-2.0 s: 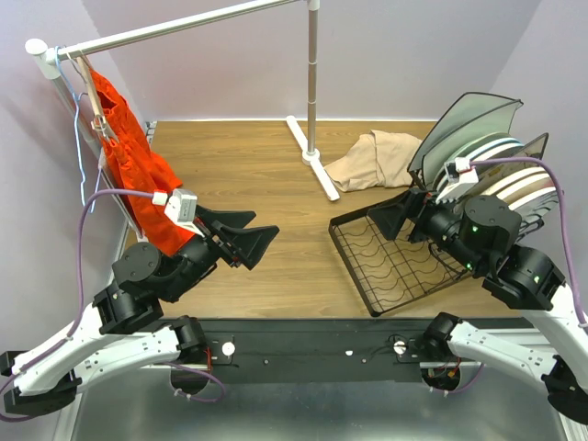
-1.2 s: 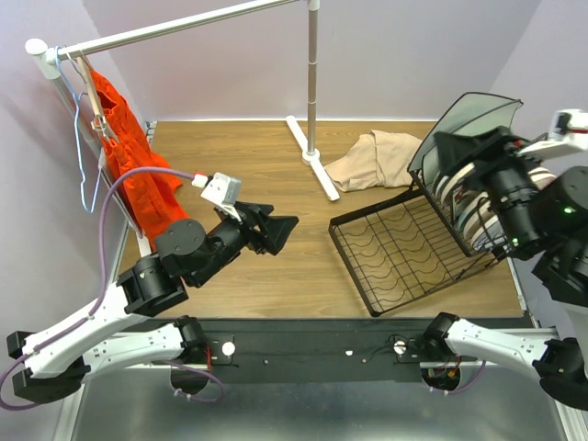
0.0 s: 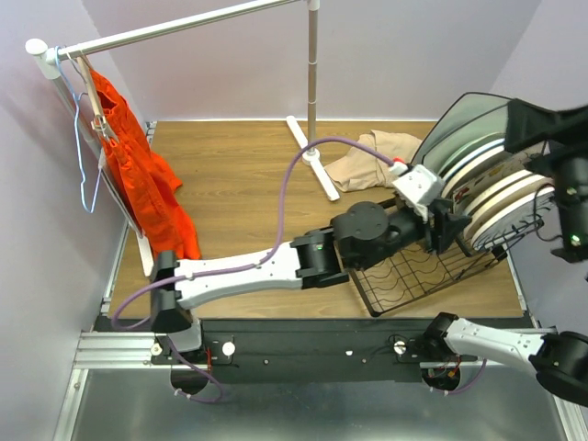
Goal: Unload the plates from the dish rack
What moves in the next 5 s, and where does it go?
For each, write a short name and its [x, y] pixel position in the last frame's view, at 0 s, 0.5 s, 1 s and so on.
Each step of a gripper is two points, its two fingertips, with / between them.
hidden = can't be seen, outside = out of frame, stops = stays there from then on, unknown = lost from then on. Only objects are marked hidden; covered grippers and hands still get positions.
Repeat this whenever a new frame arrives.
white plate with blue stripes: [515, 219] [517, 219] [517, 219] [517, 219] [521, 221] [524, 222] [525, 222] [525, 221] [525, 219] [527, 220] [529, 222]
robot's left gripper: [452, 202]/[471, 218] [492, 218]/[506, 231] [489, 213]/[501, 223] [488, 216]/[499, 226] [491, 220]/[501, 228] [495, 221]/[499, 225] [496, 221]/[500, 225] [497, 221]/[501, 225] [500, 216]/[505, 220] [509, 206]/[514, 211] [512, 217]/[517, 222]
robot's right gripper: [514, 95]/[547, 112] [554, 112]/[579, 128] [548, 117]/[574, 132] [544, 120]/[570, 135] [550, 123]/[575, 138] [551, 126]/[577, 140] [554, 126]/[579, 140] [558, 129]/[583, 143] [564, 129]/[586, 144] [569, 131]/outside outside

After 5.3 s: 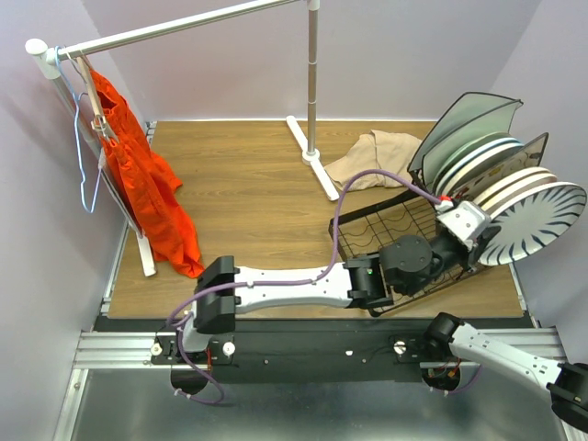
white plate with blue stripes: [531, 223] [425, 151] [331, 140] [303, 152] [289, 150] [277, 145] [271, 143] [267, 144] [267, 147] [267, 149] [267, 152]
robot's left gripper: [492, 220]/[497, 224] [395, 163]/[400, 166] [289, 140]/[293, 139] [283, 166]/[285, 163] [273, 167]/[274, 164] [267, 159]/[267, 156] [262, 157]/[262, 153] [256, 154]/[257, 150] [256, 159]/[259, 148] [255, 162]/[260, 145] [254, 176]/[260, 157]
robot's right gripper: outside outside [505, 130]/[530, 138] [505, 136]/[529, 143] [505, 138]/[529, 144] [498, 142]/[523, 148] [493, 149]/[518, 154] [487, 150]/[513, 155] stops

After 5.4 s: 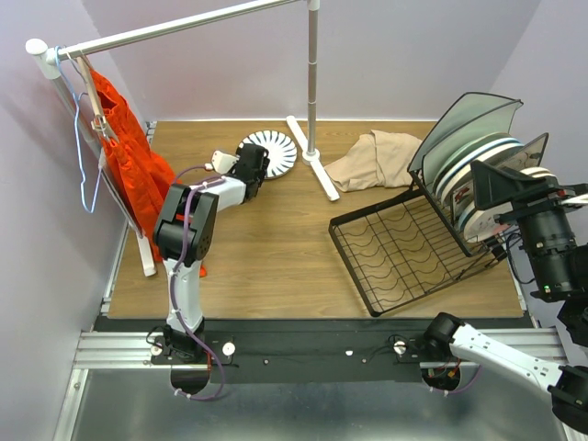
robot's left gripper: [253, 183]/[261, 161] [257, 194]/[272, 177] [313, 168]/[331, 170] [346, 168]/[359, 191] [327, 145]/[348, 170] [306, 154]/[329, 176] [301, 150]/[325, 172] stops
robot's right gripper: [475, 157]/[502, 164] [452, 166]/[478, 177] [463, 169]/[483, 186] [491, 169]/[510, 189] [491, 170]/[512, 191] [488, 172]/[510, 193] [495, 177]/[517, 198] [484, 179]/[506, 198] [485, 183]/[505, 200] [482, 187]/[502, 203] [488, 189]/[502, 200]

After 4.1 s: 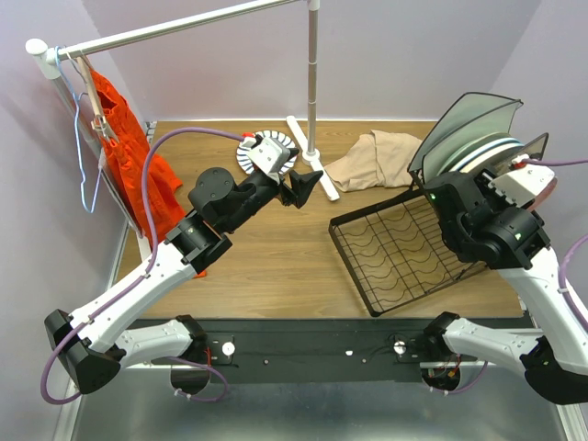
robot's right gripper: [484, 184]/[504, 201] [483, 187]/[502, 203] [489, 188]/[502, 200] [490, 178]/[511, 195] [494, 174]/[513, 189] [495, 175]/[513, 189] [495, 177]/[516, 191] [505, 180]/[523, 193] [497, 189]/[516, 201] [494, 193]/[512, 205] [494, 196]/[508, 206]

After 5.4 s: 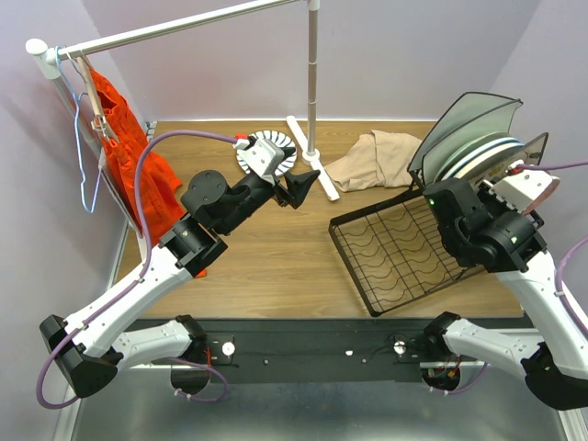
pink and cream plate: [513, 209] [519, 199] hidden hidden hidden hidden hidden [531, 179] [529, 173] [535, 166] [531, 153]
robot's right gripper: [497, 196]/[506, 203] [506, 185]/[515, 191] [524, 168]/[532, 174] [534, 160]/[542, 166] [538, 157]/[546, 162] [544, 152]/[551, 157] [536, 145]/[544, 149] [526, 140]/[534, 143] [525, 135]/[533, 138] [535, 128]/[544, 132] [536, 112]/[544, 115]

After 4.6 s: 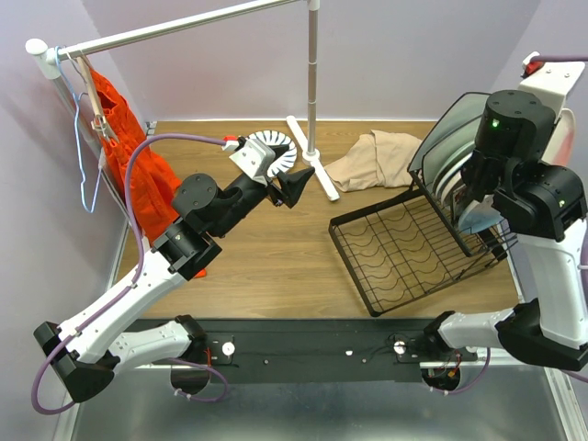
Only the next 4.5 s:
pink and cream plate: [537, 164] [530, 150] [514, 136] [473, 117] [399, 102] [322, 148] [307, 168] [308, 183] [310, 195] [311, 195]
robot's left gripper: [289, 146]/[315, 168] [289, 146]/[315, 168] [288, 145]/[314, 167] [271, 132]/[299, 148] [222, 103]/[251, 108] [216, 101]/[242, 104] [246, 142]/[266, 148] [273, 165]/[277, 167] [276, 172]/[277, 171] [281, 174]/[282, 174]
robot's right gripper: [536, 126]/[544, 129] [534, 110]/[543, 113] [483, 95]/[491, 95] [443, 87]/[451, 85] [353, 97]/[358, 93] [280, 171]/[281, 167] [273, 198]/[274, 195] [273, 206]/[273, 203] [273, 220]/[275, 211] [285, 237]/[294, 211]

